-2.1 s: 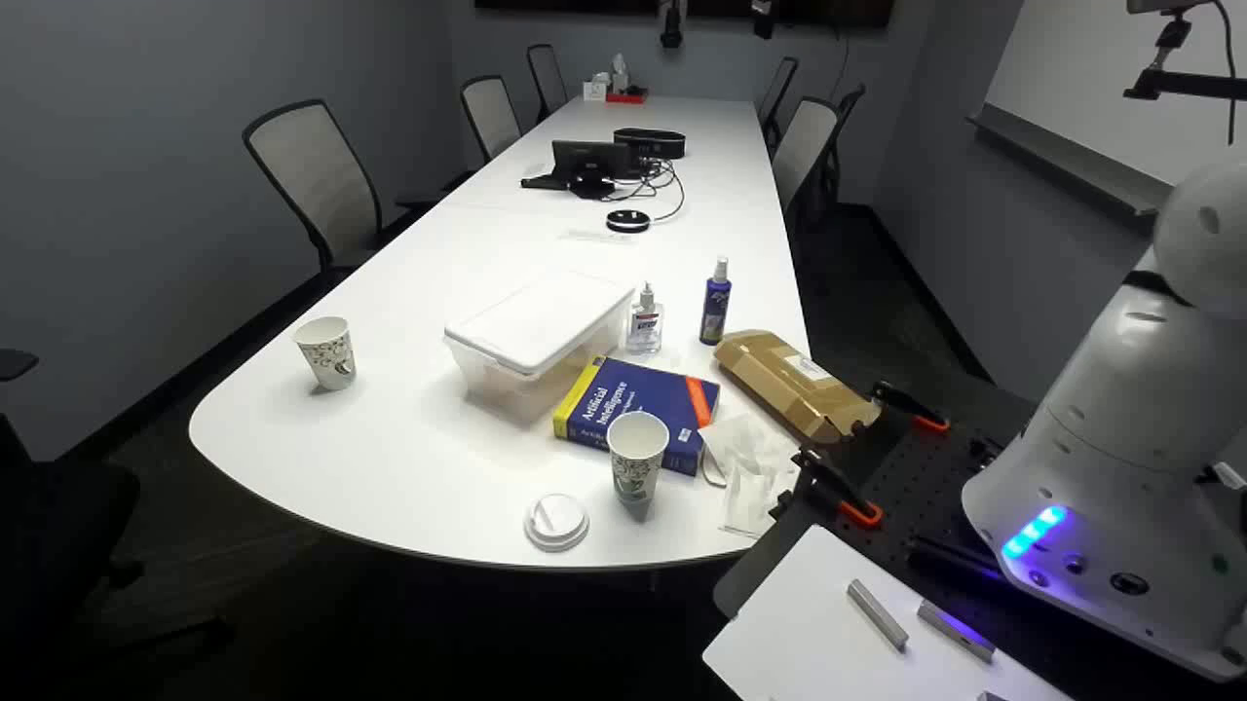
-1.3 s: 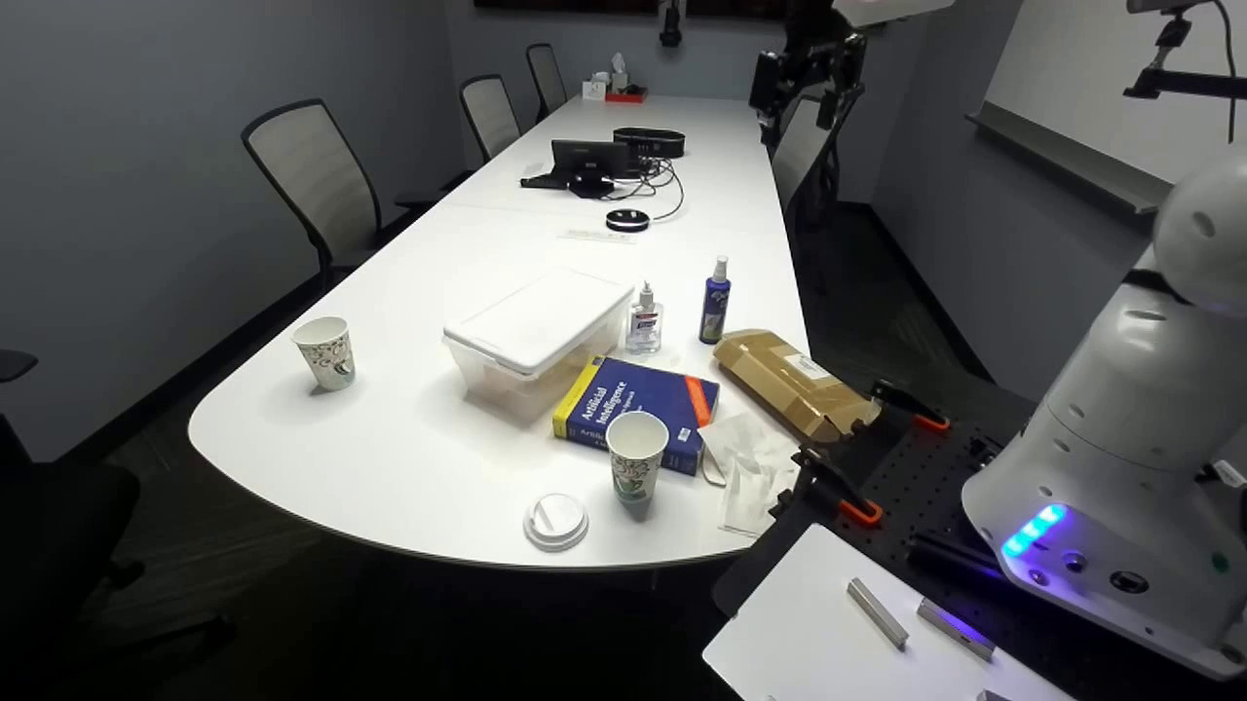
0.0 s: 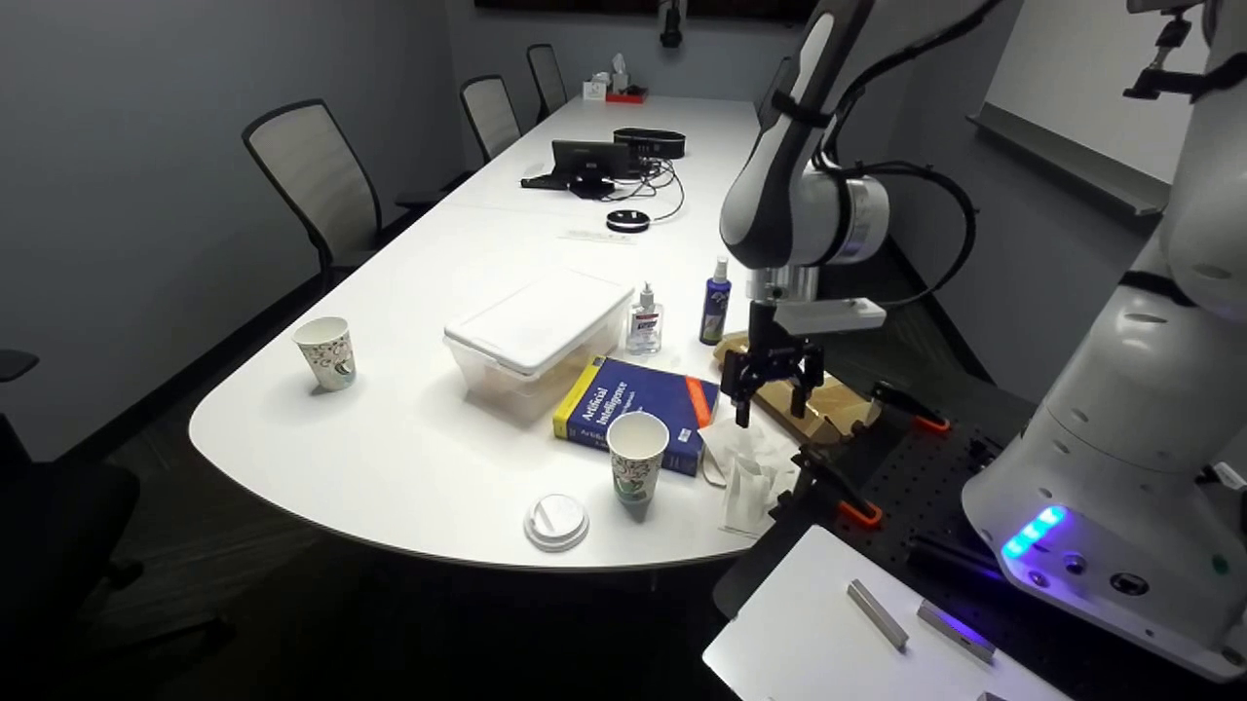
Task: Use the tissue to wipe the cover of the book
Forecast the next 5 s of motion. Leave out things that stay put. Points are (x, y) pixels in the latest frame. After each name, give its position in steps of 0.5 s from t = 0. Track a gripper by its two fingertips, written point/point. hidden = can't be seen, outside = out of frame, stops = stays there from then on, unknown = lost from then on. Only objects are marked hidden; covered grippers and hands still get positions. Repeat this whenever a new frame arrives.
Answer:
white tissue: (750, 471) (750, 471) (751, 471) (753, 470) (750, 455) (744, 400) (718, 384) (682, 393) (690, 417) (698, 432) (685, 432)
gripper: (796, 414)/(746, 424) (774, 440)/(727, 453) (759, 443)/(724, 454) (752, 443)/(741, 447) (740, 426)/(739, 426) (738, 351)/(737, 351) (692, 325)/(691, 325) (663, 348)/(662, 348) (668, 378)/(667, 378) (673, 402)/(672, 403) (646, 409)/(645, 409)

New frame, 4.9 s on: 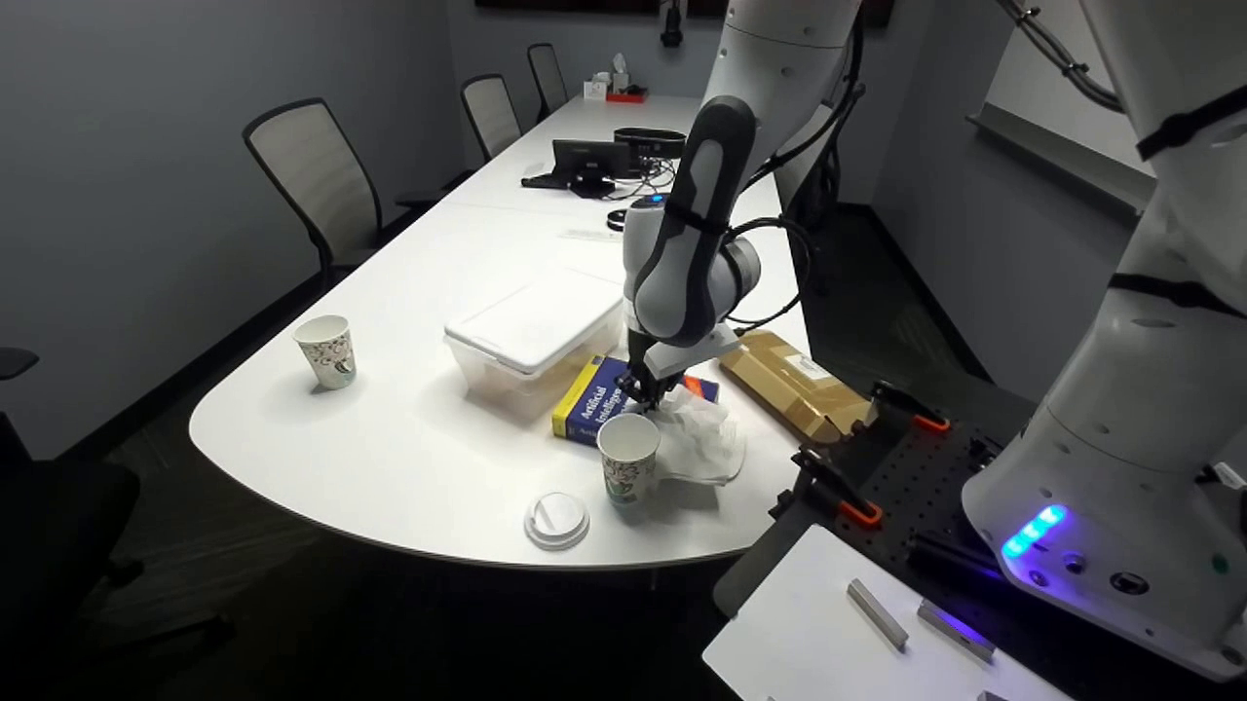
white tissue: (692, 436) (666, 420) (673, 410) (674, 419) (662, 428) (649, 416) (646, 409) (647, 413) (647, 417) (630, 418) (621, 417)
gripper: (652, 412)/(651, 412) (640, 391)/(639, 391) (659, 381)/(657, 382) (654, 391)/(654, 392) (635, 409)/(634, 410) (621, 393)/(620, 394) (641, 373)/(640, 374) (650, 379)/(649, 380) (619, 399)/(618, 399) (591, 407)/(591, 408) (586, 397)/(585, 397)

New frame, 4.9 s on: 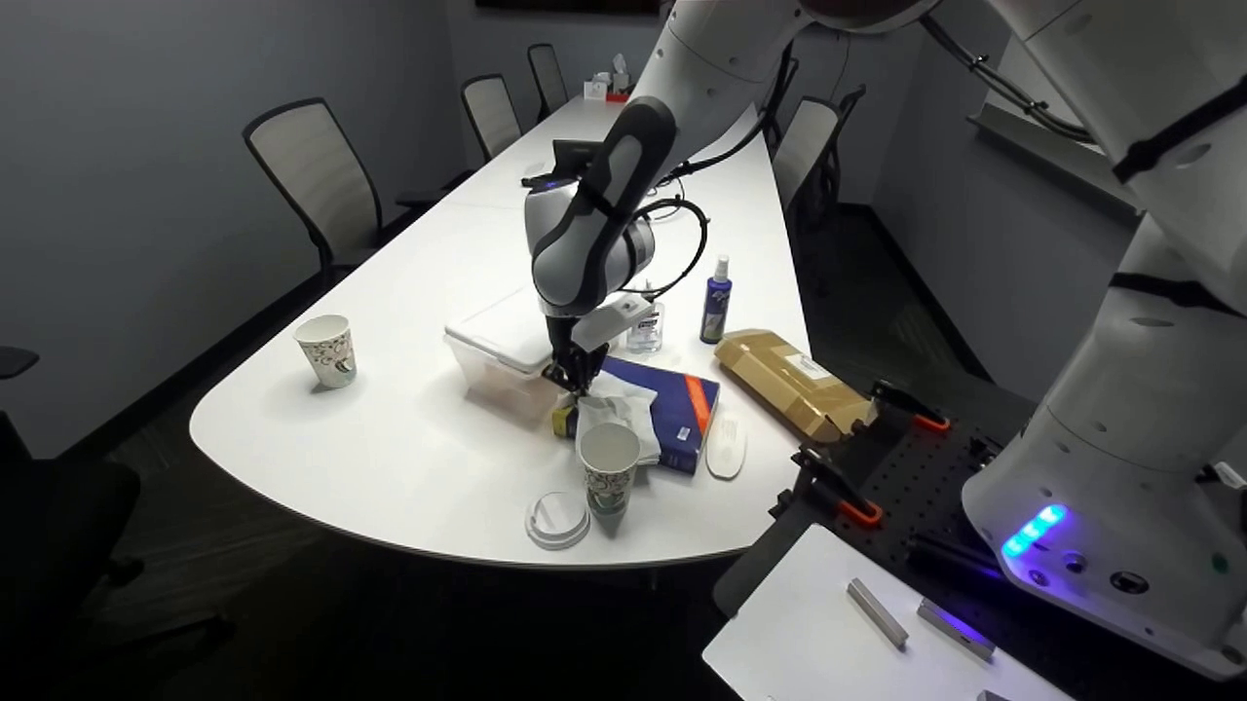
white tissue: (618, 419) (631, 412) (644, 406) (646, 411) (640, 425) (653, 428) (671, 427) (690, 427) (705, 429) (720, 431) (735, 434)
gripper: (584, 402)/(583, 403) (607, 373)/(606, 373) (626, 367)/(626, 368) (618, 389)/(617, 390) (606, 402)/(606, 402) (613, 393)/(612, 394) (644, 380)/(643, 380) (671, 390)/(670, 390) (661, 405)/(660, 405) (676, 392)/(675, 393) (713, 401)/(712, 401)

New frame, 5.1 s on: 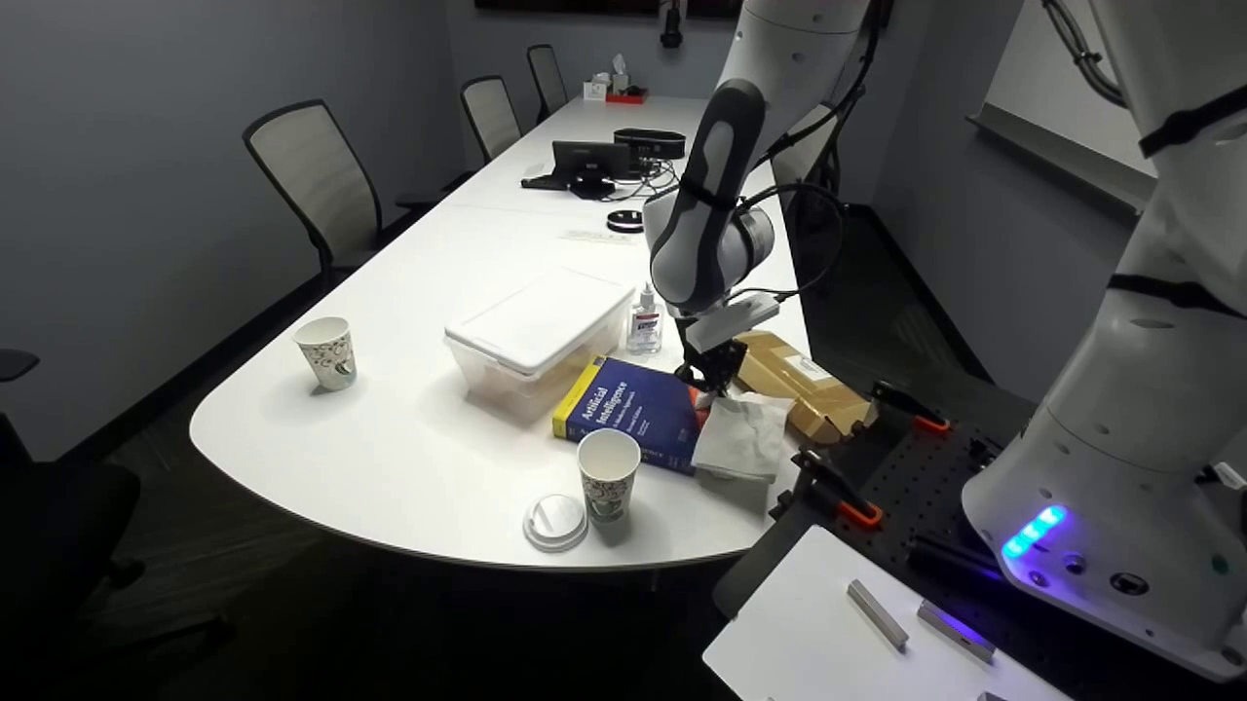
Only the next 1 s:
white tissue: (742, 436) (781, 441) (768, 450)
gripper: (722, 402)/(721, 403) (770, 407)/(768, 408) (778, 405)/(756, 413)

